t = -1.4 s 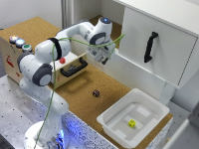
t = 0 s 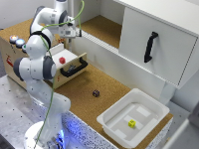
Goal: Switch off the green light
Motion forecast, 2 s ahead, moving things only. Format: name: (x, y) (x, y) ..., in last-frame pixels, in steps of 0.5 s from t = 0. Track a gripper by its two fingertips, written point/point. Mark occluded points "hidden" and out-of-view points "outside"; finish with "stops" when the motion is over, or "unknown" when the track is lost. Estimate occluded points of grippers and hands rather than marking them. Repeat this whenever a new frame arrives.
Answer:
gripper: (68, 38)/(56, 38) (53, 34)/(41, 35) (41, 34)/(29, 35) (31, 35)/(19, 37) (28, 36)/(20, 37)

